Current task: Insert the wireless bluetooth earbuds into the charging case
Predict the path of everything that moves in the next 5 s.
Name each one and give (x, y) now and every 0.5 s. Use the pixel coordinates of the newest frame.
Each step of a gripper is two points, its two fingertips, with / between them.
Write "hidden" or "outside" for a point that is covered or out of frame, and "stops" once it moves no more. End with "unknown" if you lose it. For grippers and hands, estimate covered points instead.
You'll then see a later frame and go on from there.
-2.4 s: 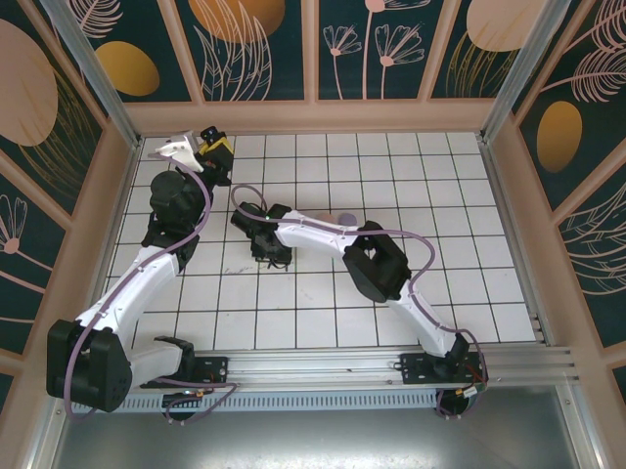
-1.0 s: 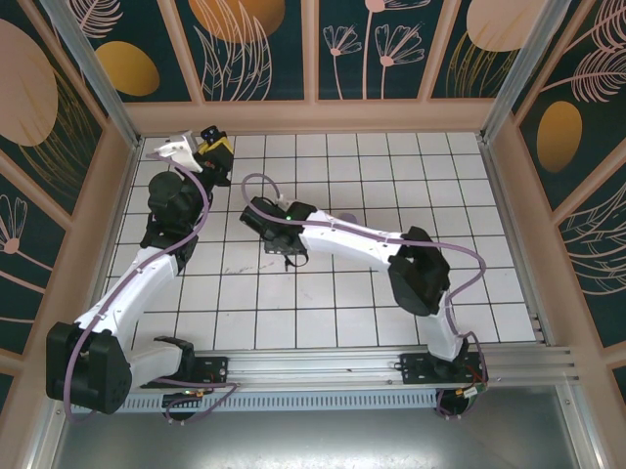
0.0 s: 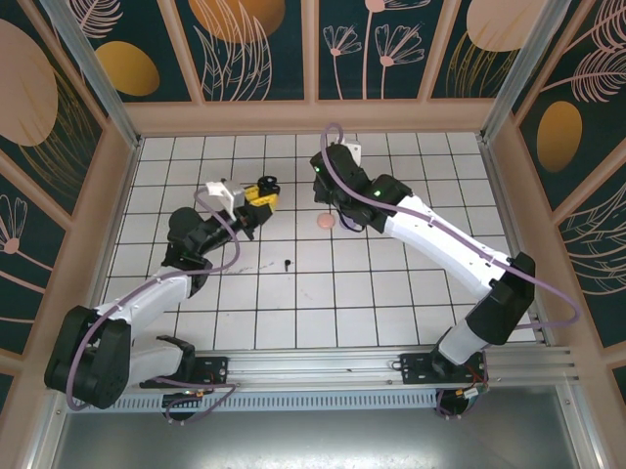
black charging case: (268, 186) (277, 187) (285, 188) (289, 189) (289, 189) (290, 189) hidden hidden hidden hidden (295, 195)
robot's left gripper: (271, 190)/(275, 195) (289, 199)/(293, 206) (291, 193)/(295, 200) (292, 193)/(296, 200) (293, 193)/(297, 200) (293, 192)/(297, 199) (294, 192)/(298, 199) (295, 192)/(299, 198) (297, 195)/(300, 202) (300, 199)/(302, 206) (300, 199)/(303, 207)
robot's right gripper: (327, 180)/(333, 181) (306, 167)/(311, 167) (295, 171)/(300, 170) (296, 180)/(302, 179) (296, 179)/(301, 178) (295, 179)/(300, 178) (282, 188)/(287, 186) (282, 183)/(287, 181) (308, 167)/(313, 166) (303, 180)/(308, 178) (300, 181)/(305, 179)

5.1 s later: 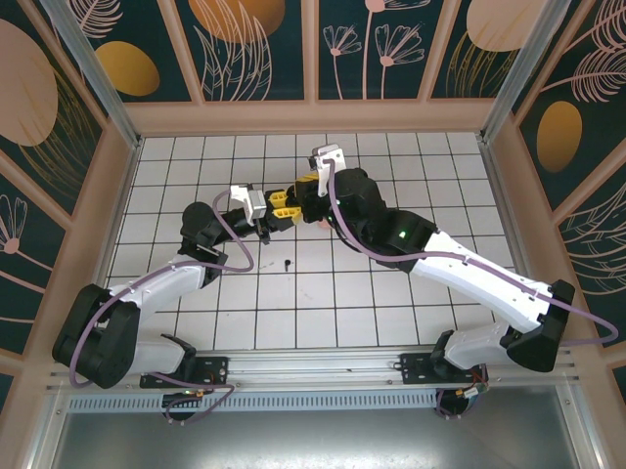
black charging case: (295, 195) (295, 194) (294, 191) (294, 191) hidden hidden (292, 188) (276, 174) (241, 157) (228, 156) (223, 157)
robot's left gripper: (300, 200)/(303, 207) (301, 199)/(303, 207) (301, 196)/(303, 204) (301, 197)/(303, 204) (300, 195)/(303, 202) (299, 193)/(301, 200) (297, 194)/(300, 201) (283, 177)/(288, 183) (243, 159)/(249, 163) (229, 159)/(236, 161) (228, 159)/(235, 162)
robot's right gripper: (301, 181)/(305, 179) (299, 182)/(303, 180) (299, 183)/(304, 182) (298, 185)/(302, 183) (288, 189)/(296, 185) (274, 182)/(300, 173) (320, 162)/(347, 164) (316, 228)/(336, 233) (291, 250)/(307, 253) (284, 256)/(297, 258) (284, 260)/(294, 261)

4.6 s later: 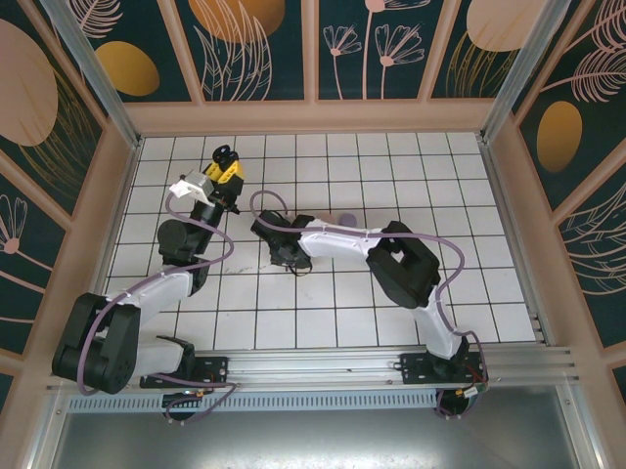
black charging case: (225, 156) (223, 157) (223, 157) (228, 160) (251, 175) (278, 190) (288, 193) stops
robot's left gripper: (229, 159)/(236, 162) (228, 160)/(234, 162) (227, 160)/(234, 163) (228, 160)/(234, 164) (253, 177)/(258, 183) (289, 200)/(292, 206) stops
robot's right gripper: (283, 257)/(296, 259) (284, 260)/(294, 261) (286, 260)/(292, 261) (296, 250)/(301, 251) (316, 197)/(322, 198) (302, 167)/(309, 167) (293, 176)/(299, 175) (291, 179)/(298, 179) (291, 182)/(298, 182) stops

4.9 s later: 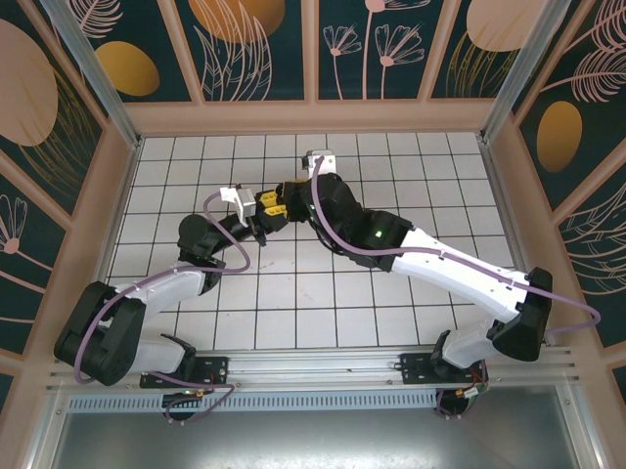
black charging case: (286, 192) (286, 192) (286, 190) (290, 194) (295, 196) (296, 196) (296, 195) (300, 202) (304, 211) (306, 217) (306, 220)
robot's left gripper: (291, 197)/(294, 204) (291, 197)/(294, 203) (290, 194)/(293, 200) (293, 199)/(296, 206) (298, 199)/(300, 206) (301, 203)/(303, 210) (301, 201)/(303, 208) (298, 196)/(302, 199) (303, 224)/(307, 223) (307, 220)/(311, 218) (295, 219)/(312, 212)
robot's right gripper: (290, 185)/(295, 184) (287, 188)/(296, 187) (293, 175)/(319, 175) (313, 151)/(317, 151) (293, 172)/(294, 172) (298, 180)/(299, 180) (305, 189)/(305, 189) (351, 205)/(366, 209) (361, 217)/(380, 223) (366, 212)/(387, 219) (368, 202)/(392, 210)

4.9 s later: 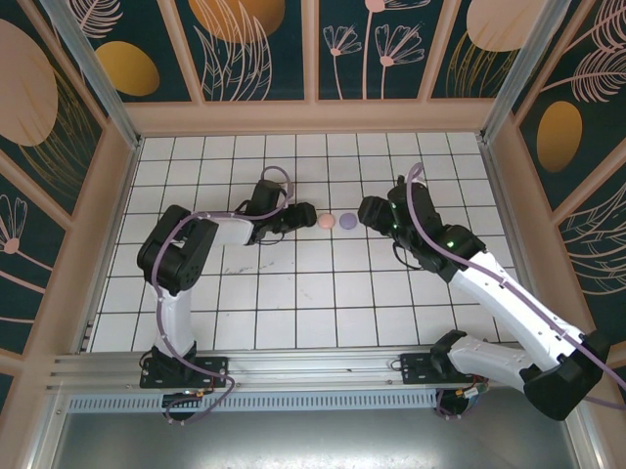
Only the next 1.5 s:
robot's left gripper: (301, 219)/(314, 214) (255, 188)/(282, 180) (185, 194)/(224, 193) (171, 218)/(208, 216)
robot's right gripper: (367, 205)/(391, 213) (380, 187)/(417, 199) (450, 198)/(483, 218) (438, 212)/(471, 225)

